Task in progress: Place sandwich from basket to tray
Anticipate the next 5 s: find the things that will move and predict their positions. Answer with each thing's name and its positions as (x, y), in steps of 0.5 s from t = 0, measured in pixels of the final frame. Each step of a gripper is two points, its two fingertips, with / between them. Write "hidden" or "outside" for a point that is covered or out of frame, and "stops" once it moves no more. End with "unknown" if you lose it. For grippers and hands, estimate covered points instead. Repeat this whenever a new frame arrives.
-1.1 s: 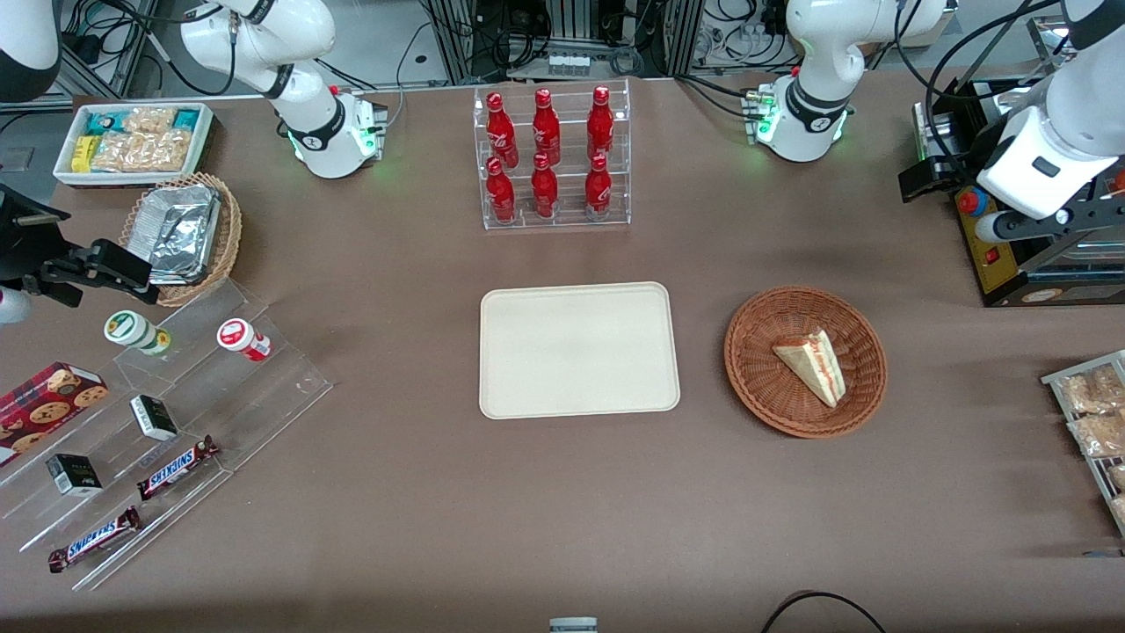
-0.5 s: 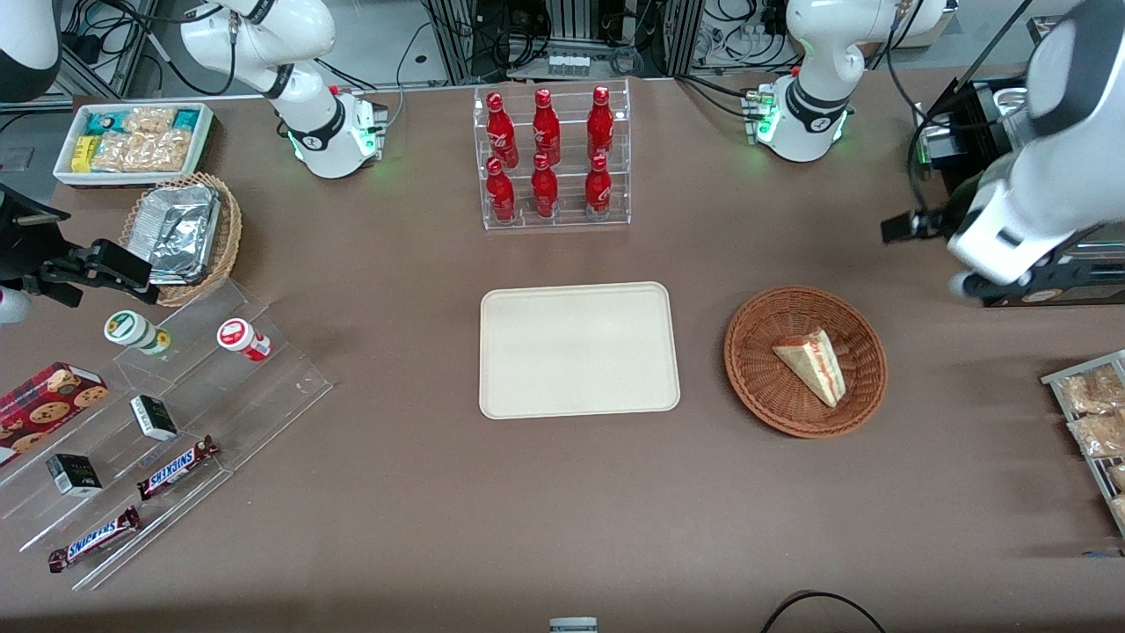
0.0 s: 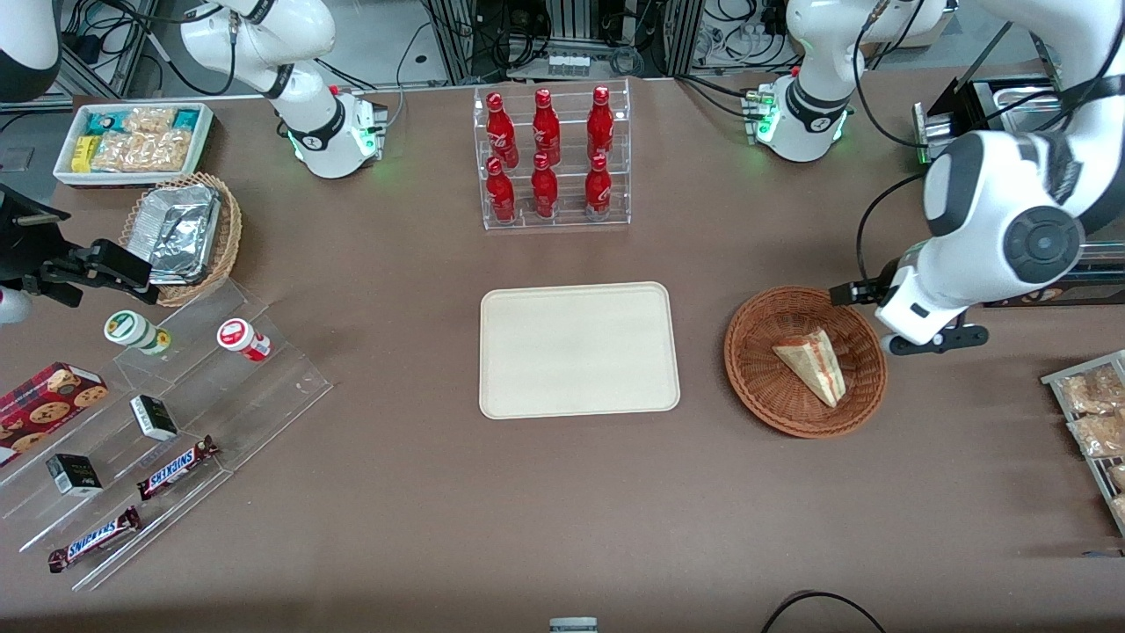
triangular sandwich: (812, 366) (812, 366) (812, 366) (812, 366) (812, 365) (805, 353) (723, 352) (675, 351) (628, 350) (591, 350) (591, 350)
gripper: (841, 298)/(896, 290) (824, 323)/(871, 304) (816, 350)/(845, 314) (799, 368)/(825, 332) (801, 362)/(816, 342) (801, 341)/(809, 332) (709, 328)/(715, 323) (607, 329)/(614, 326) (582, 330)/(589, 327) (578, 335)/(598, 326) (562, 343)/(606, 324)

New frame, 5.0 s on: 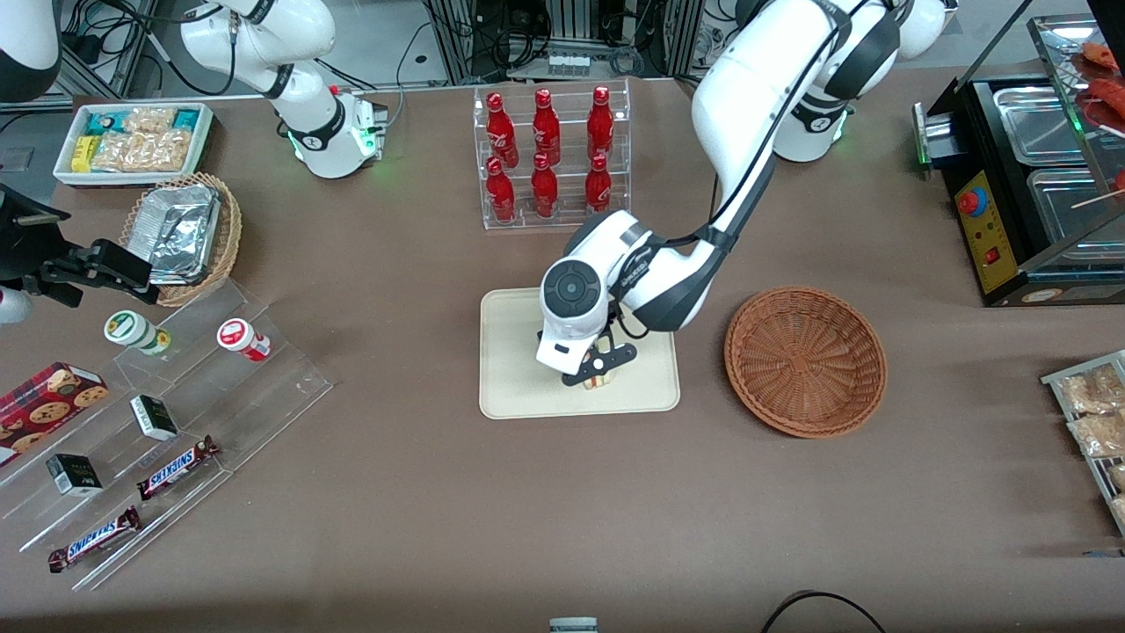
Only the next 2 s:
gripper: (562, 343)/(605, 324) (590, 341)/(637, 316) (690, 351)/(741, 330) (786, 325)/(843, 309) (869, 276)/(933, 262)

